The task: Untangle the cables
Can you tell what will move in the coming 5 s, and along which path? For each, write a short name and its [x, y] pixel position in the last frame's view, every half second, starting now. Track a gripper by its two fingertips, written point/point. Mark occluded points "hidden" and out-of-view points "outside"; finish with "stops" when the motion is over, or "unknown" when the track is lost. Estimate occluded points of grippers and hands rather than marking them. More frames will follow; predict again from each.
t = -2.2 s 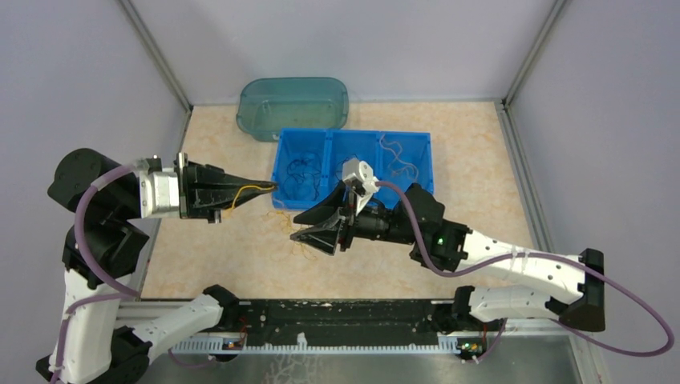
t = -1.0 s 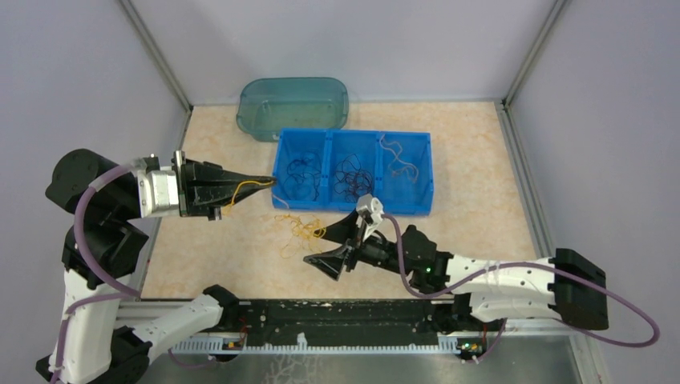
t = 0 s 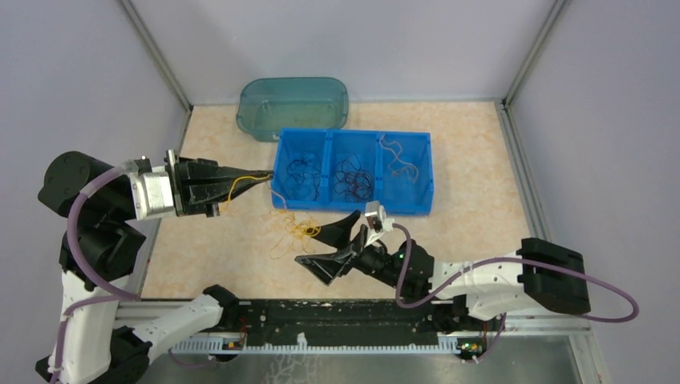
long yellow cable: [268, 191] [268, 187] [268, 186] [268, 185] [268, 184] [276, 162] [269, 136] [256, 149] [244, 175] [254, 191] [259, 192]
knotted yellow cable: [297, 230] [298, 218] [298, 216] [300, 211] [301, 207] [321, 182] [314, 153] [294, 166] [273, 191] [275, 216] [280, 217]
robot's left gripper: [274, 173]/[274, 173] [272, 165]/[272, 165] [272, 164]/[272, 164] [271, 163]/[271, 163] [271, 162]/[271, 162] [263, 143]/[263, 143] [202, 79]/[202, 79] [102, 44]/[102, 44] [200, 124]/[200, 124] [259, 164]/[259, 164] [266, 162]/[266, 162]
robot's right gripper: [296, 255]/[305, 230] [297, 245]/[308, 223] [292, 236]/[302, 217] [290, 229]/[299, 217] [304, 222]/[304, 222] [338, 196]/[338, 196] [396, 190]/[396, 190] [433, 202]/[433, 202] [416, 188]/[416, 188] [356, 194]/[372, 180] [316, 252]/[320, 224]

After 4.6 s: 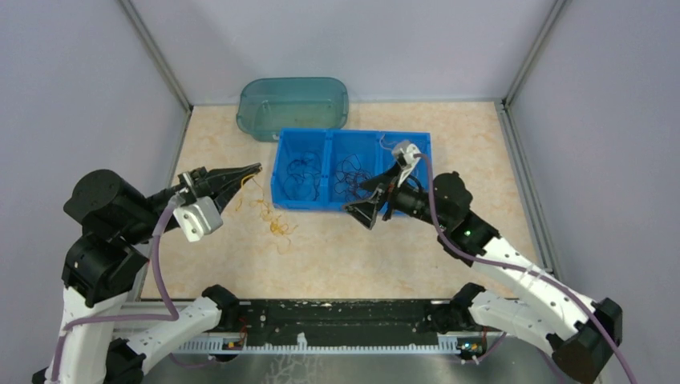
long yellow cable: [257, 196] [259, 191] [261, 188] [262, 184] [253, 154] [258, 125] [242, 141] [248, 100] [200, 156] [244, 192] [248, 192]
knotted yellow cable: [276, 224] [282, 215] [286, 222] [293, 202] [307, 185] [309, 153] [307, 169] [303, 133] [275, 208] [275, 268] [274, 286]
robot's left gripper: [263, 167]/[263, 167] [265, 161]/[265, 161] [265, 156]/[265, 156] [261, 152]/[261, 152] [219, 108]/[219, 108] [189, 67]/[189, 67] [183, 92]/[183, 92] [163, 23]/[163, 23] [178, 139]/[178, 139] [236, 152]/[236, 152] [246, 156]/[246, 156]
robot's right gripper: [342, 204]/[359, 183] [311, 255]/[313, 227] [295, 244]/[299, 219] [294, 230]/[294, 230] [335, 218]/[336, 218] [367, 200]/[367, 200] [362, 204]/[363, 204] [393, 199]/[394, 199] [355, 215]/[370, 202] [344, 227]/[358, 206] [309, 223]/[315, 191]

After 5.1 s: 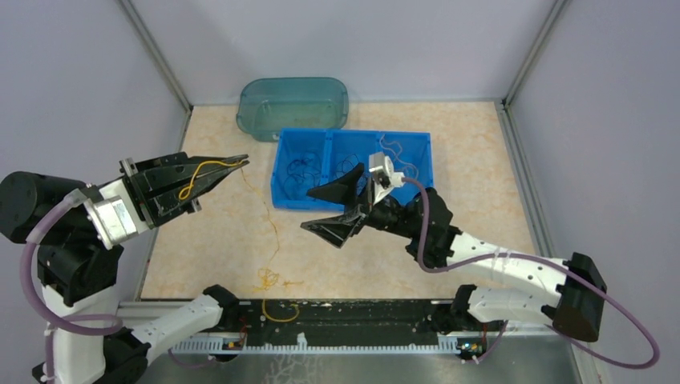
long yellow cable: [250, 192] [249, 184] [249, 188] [247, 183] [245, 177] [246, 175] [247, 175] [249, 172] [249, 167] [238, 153] [211, 116]
knotted yellow cable: [274, 291] [293, 237] [278, 281] [280, 255] [283, 227] [286, 231] [289, 244] [294, 251] [271, 266] [269, 276] [303, 278]
robot's left gripper: [249, 155]/[249, 155] [248, 156]/[248, 156] [244, 152]/[244, 152] [242, 147]/[242, 147] [243, 146]/[243, 146] [244, 145]/[244, 145] [245, 144]/[245, 144] [248, 139]/[248, 139] [257, 125]/[257, 125] [243, 111]/[243, 111] [194, 68]/[194, 68]
robot's right gripper: [301, 223]/[305, 193] [280, 248]/[277, 215] [266, 242]/[265, 233] [259, 255]/[258, 244] [275, 240]/[278, 216] [275, 231]/[287, 205] [278, 225]/[294, 195] [259, 229]/[260, 221] [255, 247]/[256, 241] [263, 254]/[265, 249] [290, 262]/[294, 256]

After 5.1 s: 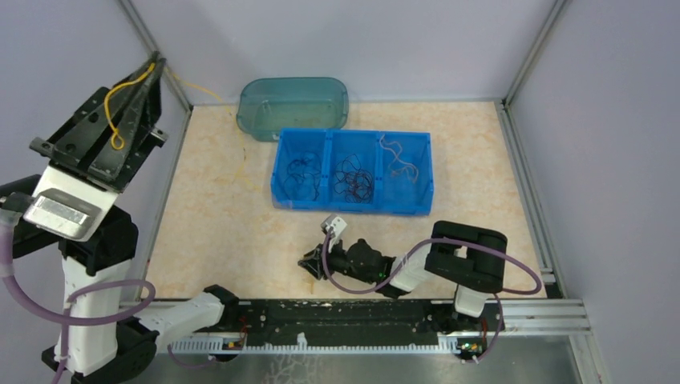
long yellow cable: [203, 105] [190, 93] [291, 134] [360, 141] [401, 134] [412, 114] [406, 139] [404, 163] [405, 175] stops
robot's left gripper: [163, 51]/[163, 51] [121, 31]/[121, 31] [271, 86]/[271, 86] [375, 86]/[375, 86] [408, 67]/[408, 67] [411, 35]/[411, 35] [408, 77]/[408, 77] [395, 124]/[395, 124] [402, 144]/[402, 144] [399, 149]/[403, 168] [390, 143]/[390, 172]
robot's right gripper: [298, 262]/[303, 256] [312, 258]/[321, 250] [340, 210]/[364, 194] [400, 174]/[433, 173] [424, 169]/[459, 172] [429, 169]/[464, 173] [432, 171]/[466, 175] [437, 171]/[469, 176] [430, 178]/[460, 184] [421, 179]/[439, 185] [418, 165]/[434, 172]

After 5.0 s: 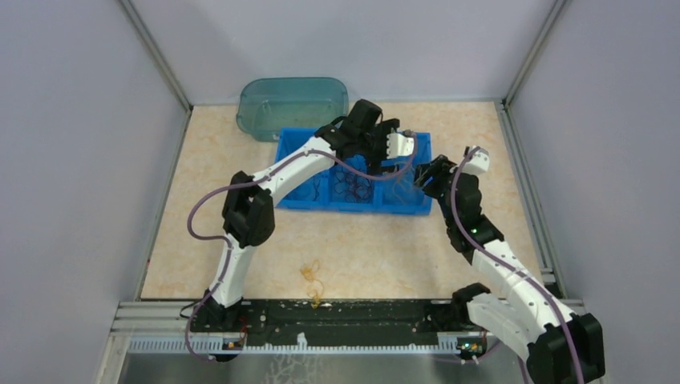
knotted yellow cable: [312, 281] [312, 281] [312, 281] [312, 281] [319, 259] [352, 208] [396, 186] [405, 187] stops
robot's left gripper: [390, 141]/[389, 170] [367, 119]/[373, 149] [254, 125]/[276, 150] [243, 156]/[265, 175] [243, 156]/[265, 175] [244, 155]/[266, 174] [235, 154]/[260, 170] [229, 155]/[256, 168] [245, 194]/[269, 201] [243, 198]/[269, 204] [242, 178]/[268, 184]
robot's right gripper: [418, 165]/[433, 172] [399, 163]/[414, 170] [322, 242]/[337, 225] [300, 271]/[311, 256] [300, 259]/[300, 258] [341, 182]/[341, 181] [405, 155]/[405, 155] [403, 152]/[425, 153] [455, 179]/[480, 190] [468, 191]/[495, 209] [447, 186]/[477, 194]

